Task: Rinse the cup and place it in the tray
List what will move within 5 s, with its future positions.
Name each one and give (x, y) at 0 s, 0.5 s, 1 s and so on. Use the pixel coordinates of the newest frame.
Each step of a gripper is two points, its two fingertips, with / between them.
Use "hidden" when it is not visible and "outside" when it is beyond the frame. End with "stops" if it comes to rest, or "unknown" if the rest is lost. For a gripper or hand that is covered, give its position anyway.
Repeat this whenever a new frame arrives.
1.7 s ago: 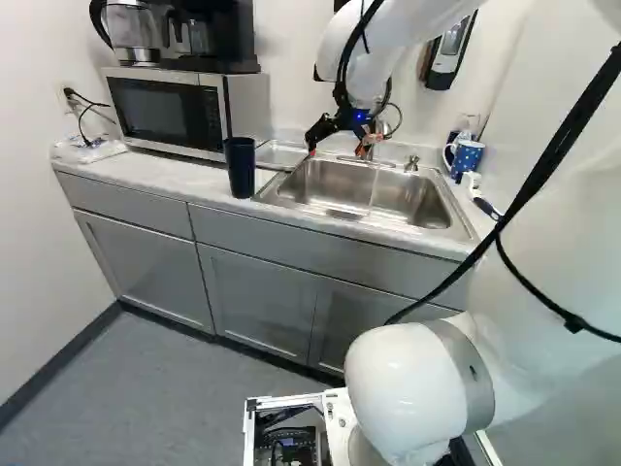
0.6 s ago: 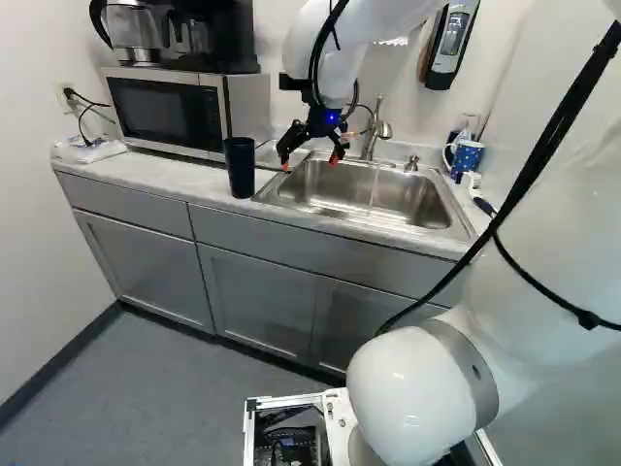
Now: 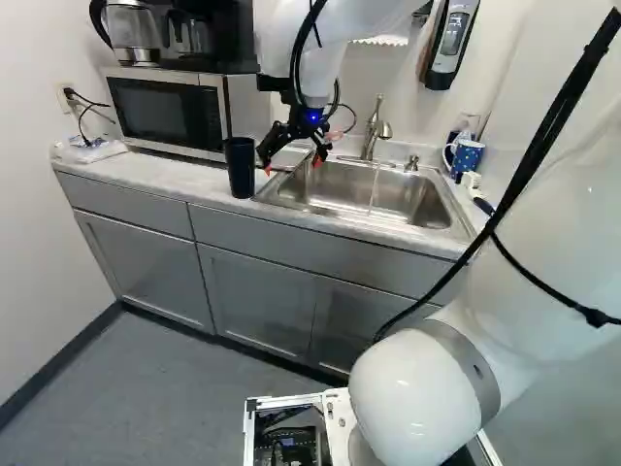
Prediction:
robot gripper: (268, 174)/(315, 165) (254, 177)/(302, 167) (241, 180)/(288, 170) (231, 184)/(277, 173) (226, 187)/(271, 176) (220, 187)/(264, 177) (217, 183)/(262, 175) (219, 177)/(263, 170) (219, 172)/(264, 165) (218, 167)/(263, 162) (218, 166)/(263, 161)

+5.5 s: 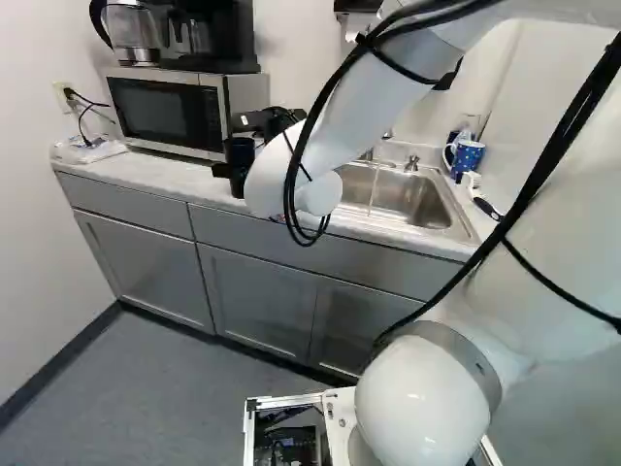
dark blue cup: (240, 168) (241, 167) (243, 161) (251, 157) (260, 152) (269, 148) (285, 148) (302, 148) (317, 148) (332, 155) (344, 165)
robot gripper: (218, 168)/(263, 163) (227, 167)/(255, 164) (229, 160)/(257, 157) (237, 155)/(266, 153) (246, 150)/(274, 148) (254, 145)/(282, 144) (271, 145)/(299, 145) (287, 144)/(315, 145) (303, 144)/(331, 146) (317, 151)/(345, 153) (330, 160)/(358, 163)

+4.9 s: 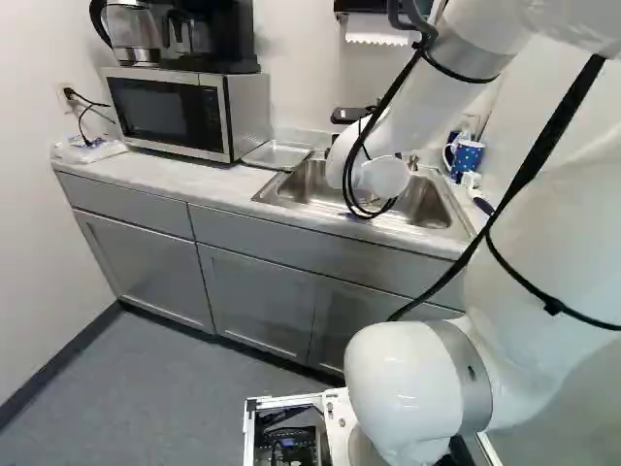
dark blue cup: (343, 163) (352, 172) hidden hidden hidden hidden hidden hidden hidden hidden hidden
robot gripper: (328, 158)/(356, 161) (339, 167)/(367, 170) (348, 176)/(376, 179) (356, 183)/(385, 187) stops

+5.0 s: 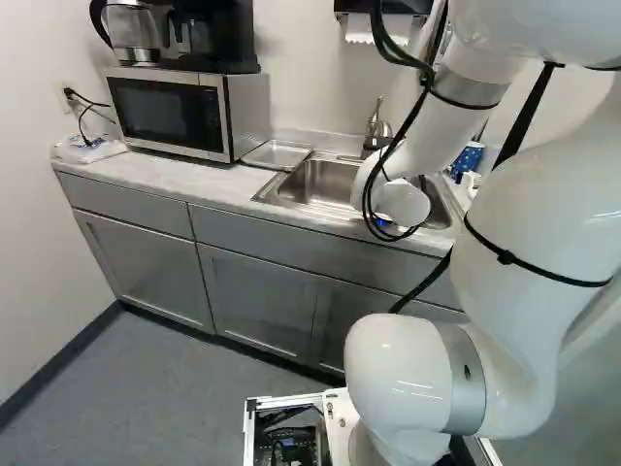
dark blue cup: hidden hidden hidden hidden hidden (352, 183) (343, 175) (334, 167) (326, 161) (322, 156) (320, 152)
robot gripper: (358, 184)/(386, 188) (358, 184)/(386, 188) (358, 184)/(386, 188) (357, 184)/(385, 188) (351, 182)/(379, 186) (339, 179)/(367, 182) (329, 171)/(358, 174) (320, 163)/(348, 165) (312, 157)/(340, 159) (307, 151)/(335, 153) (306, 147)/(334, 150)

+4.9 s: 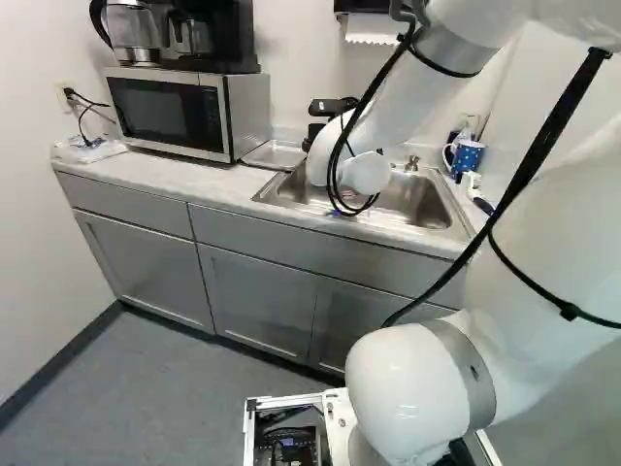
dark blue cup: (320, 152) (318, 151) (316, 149) (315, 148) (314, 146) (313, 144) (313, 142) stops
robot gripper: (306, 148)/(334, 149) (306, 144)/(333, 152) (308, 139)/(330, 155) (309, 136)/(327, 156) (311, 133)/(323, 157) (314, 130)/(320, 157) (317, 129)/(317, 156) (320, 128)/(314, 155) (323, 129)/(310, 153) stops

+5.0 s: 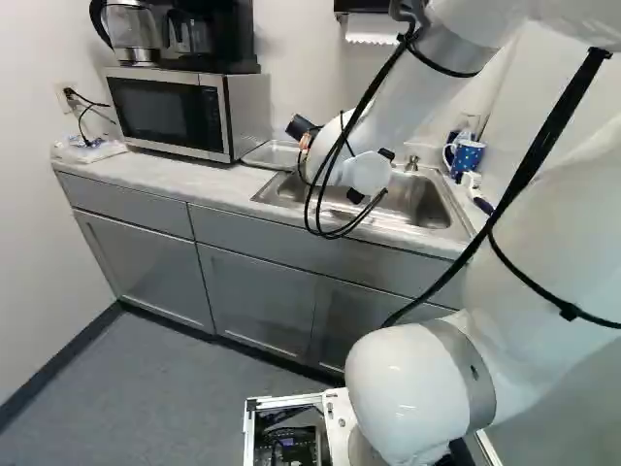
dark blue cup: (313, 139) (313, 139) (313, 140) (313, 142) (313, 143) (313, 145) (314, 147) (316, 149) stops
robot gripper: (324, 129)/(309, 151) (324, 129)/(309, 151) (321, 128)/(312, 154) (318, 128)/(316, 155) (315, 129)/(319, 157) (312, 131)/(322, 157) (310, 134)/(326, 157) (308, 138)/(329, 156) (306, 143)/(332, 153) stops

